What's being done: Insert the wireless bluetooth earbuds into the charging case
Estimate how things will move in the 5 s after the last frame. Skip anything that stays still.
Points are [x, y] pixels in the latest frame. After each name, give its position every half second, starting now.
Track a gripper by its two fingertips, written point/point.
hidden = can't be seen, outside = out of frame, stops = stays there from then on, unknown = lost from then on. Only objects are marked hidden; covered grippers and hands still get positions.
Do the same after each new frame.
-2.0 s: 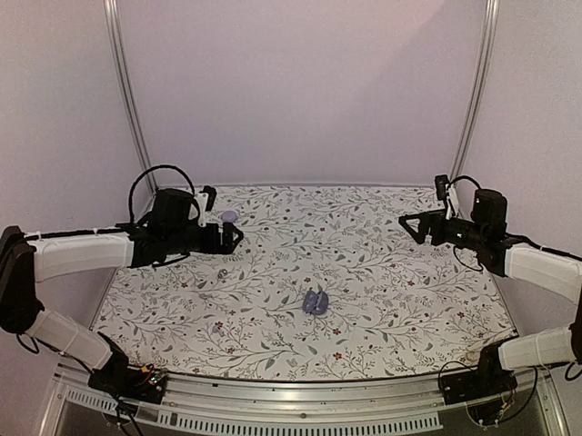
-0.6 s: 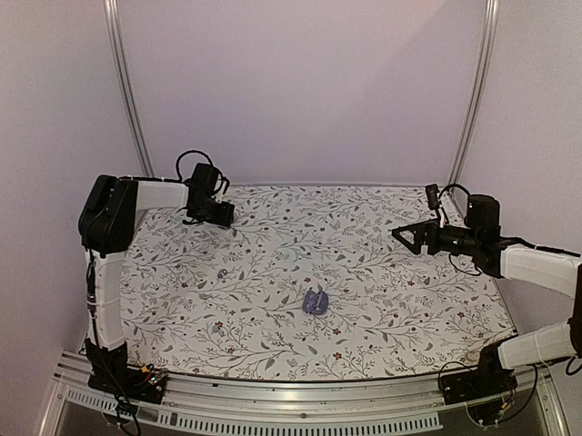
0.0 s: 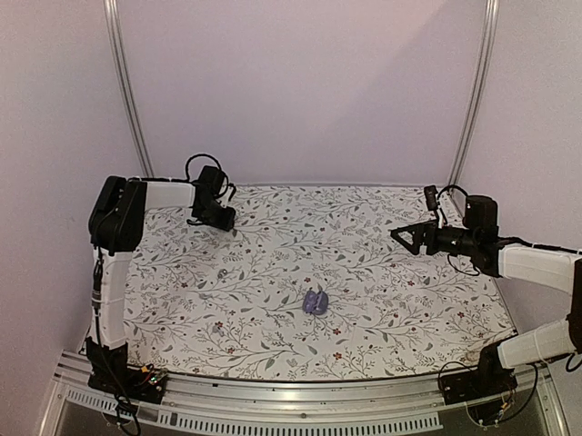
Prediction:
small shiny purple earbud: hidden hidden [234, 253] [236, 258] [236, 258] [238, 259] [241, 261] [243, 262] [238, 268] stops
robot's left gripper: [219, 222]/[232, 226] [224, 224]/[230, 226] [233, 246]/[237, 247] [236, 250]/[242, 252] [230, 248]/[236, 250] [230, 256]/[237, 259] [231, 255]/[238, 257] [235, 254]/[242, 256] [241, 261]/[247, 263] [233, 264]/[241, 267] [229, 261]/[236, 264]
robot's right gripper: [392, 233]/[408, 229] [392, 233]/[407, 229] [382, 236]/[397, 232] [373, 241]/[387, 236] [371, 240]/[385, 235] stops

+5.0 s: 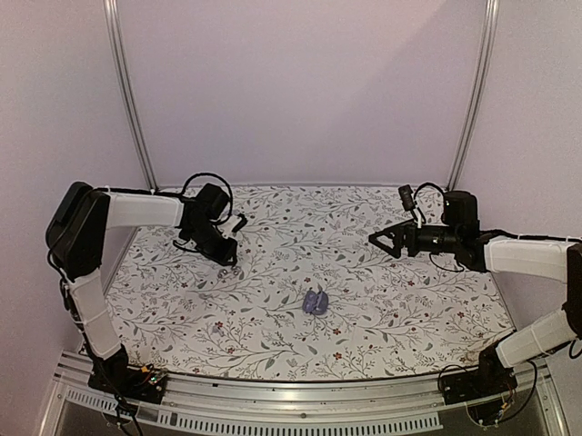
small shiny purple earbud: [236, 269] [235, 270] [235, 270] [239, 271] [246, 272] [253, 273] [270, 262] [291, 248] [301, 243] [305, 243] [306, 243]
robot's left gripper: [229, 261]/[236, 264] [232, 265]/[238, 268] [231, 265]/[237, 268] [229, 265]/[236, 269] [231, 267]/[234, 269] [251, 268]/[253, 270] [274, 269]/[276, 271] [291, 240]/[293, 242] [302, 233]/[304, 235] [305, 234]/[307, 236] [308, 234]/[309, 237]
robot's right gripper: [370, 238]/[383, 232] [369, 236]/[383, 230] [369, 238]/[382, 231] [369, 238]/[382, 232] [369, 238]/[382, 232] [369, 238]/[382, 232] [367, 238]/[380, 232] [355, 239]/[357, 242] [326, 239]/[325, 244] [314, 239]/[313, 243] [310, 239]/[309, 242]

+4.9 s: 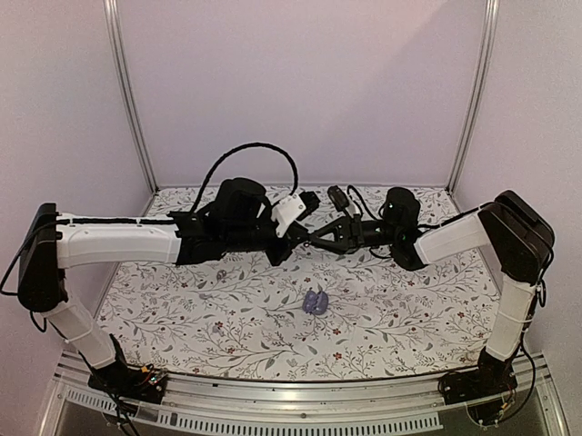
small shiny purple earbud: [306, 243] [306, 243] [305, 247] [305, 233] [279, 275] [266, 310] stops
robot's left gripper: [308, 234]/[309, 236] [308, 234]/[310, 236] [293, 223]/[303, 238] [240, 200]/[269, 219] [181, 201]/[213, 201] [175, 205]/[206, 204] [177, 206]/[207, 204] [178, 206]/[208, 205] [178, 209]/[209, 208] [178, 209]/[208, 208] [178, 204]/[206, 203]
robot's right gripper: [310, 239]/[309, 242] [309, 243]/[309, 243] [308, 246]/[308, 246] [309, 234]/[309, 234] [287, 277]/[287, 277] [271, 312]/[271, 312] [272, 311]/[272, 311] [272, 311]/[273, 310] [271, 315]/[276, 310] [264, 319]/[277, 305] [262, 290]/[281, 271]

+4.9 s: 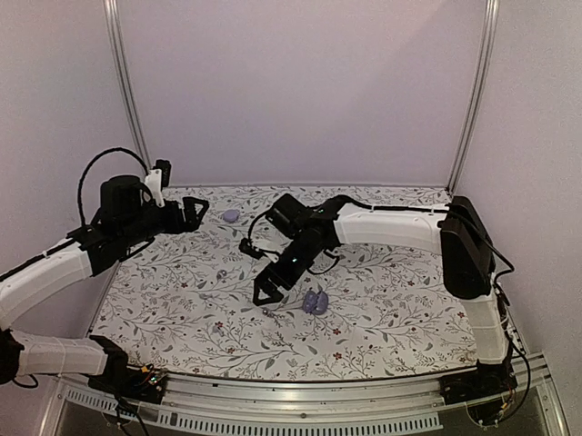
open purple charging case: [316, 302] [316, 302] [316, 302] [316, 302] [316, 301] [317, 298] [318, 295] [321, 279] [324, 255] stops
robot's left gripper: [178, 205]/[207, 204] [215, 202]/[237, 204] [278, 266]/[289, 270] [298, 287]/[307, 290] [304, 300]/[312, 303] [315, 298]/[319, 301] [315, 291]/[317, 293] [320, 271]/[322, 273] [326, 242]/[327, 243] stops
robot's right gripper: [257, 302]/[275, 282] [337, 212]/[359, 209] [363, 199]/[390, 196] [360, 211]/[385, 209] [361, 211]/[385, 210] [361, 215]/[385, 213] [361, 225]/[383, 223] [355, 251]/[366, 251] [353, 260]/[358, 255] [335, 259]/[341, 256] [330, 254]/[334, 253]

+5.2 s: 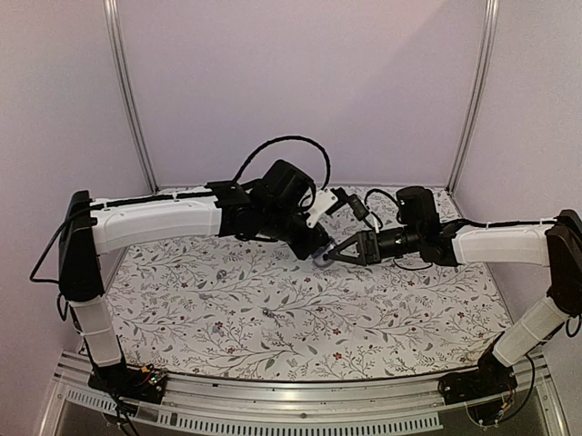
open purple charging case: [324, 253] [324, 255] [333, 252] [347, 251] [353, 262] [359, 261] [366, 258] [372, 250] [376, 249] [379, 248] [380, 246]
robot's left gripper: [326, 241]/[327, 242] [322, 240]/[328, 247] [309, 221]/[320, 232] [258, 263]/[269, 271] [248, 284]/[258, 299] [259, 295]/[260, 308] [258, 271]/[267, 277] [256, 306]/[269, 301] [261, 314]/[275, 307] [265, 308]/[278, 301] [262, 308]/[274, 303]
robot's right gripper: [329, 255]/[332, 255] [330, 257]/[331, 256] [341, 260]/[341, 256] [356, 260]/[356, 254] [363, 273]/[361, 264] [373, 283]/[370, 274] [376, 273]/[374, 264] [379, 262]/[378, 254] [384, 262]/[384, 254] stops

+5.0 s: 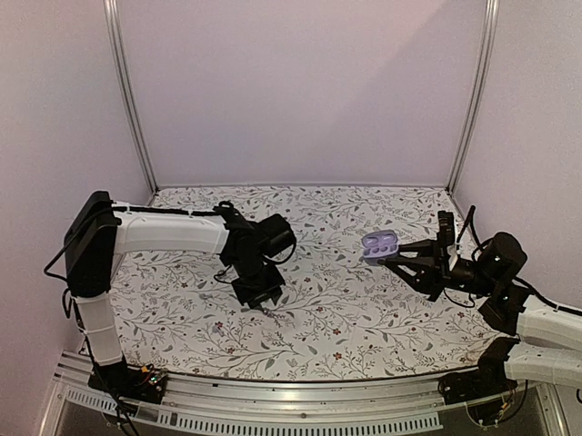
small shiny purple earbud: [267, 312] [267, 312] [267, 312] [269, 296] [280, 231] [306, 269] [331, 280] [331, 279] stops
open purple charging case: [380, 246] [380, 246] [380, 246] [379, 246] [370, 249] [346, 263] [333, 276] [329, 280] stops
robot's left gripper: [263, 309]/[274, 303] [263, 310]/[272, 305] [266, 312]/[269, 310] [267, 305]/[267, 305] [272, 225]/[272, 225] [300, 274]/[300, 274] [322, 286]/[322, 287] [324, 282]/[324, 282] [327, 279]/[327, 280] stops
robot's right gripper: [387, 260]/[388, 251] [387, 261]/[388, 252] [387, 259]/[388, 251] [386, 260]/[387, 252] [381, 258]/[381, 250] [356, 276]/[355, 268] [342, 287]/[341, 278] [339, 292]/[337, 283] stops

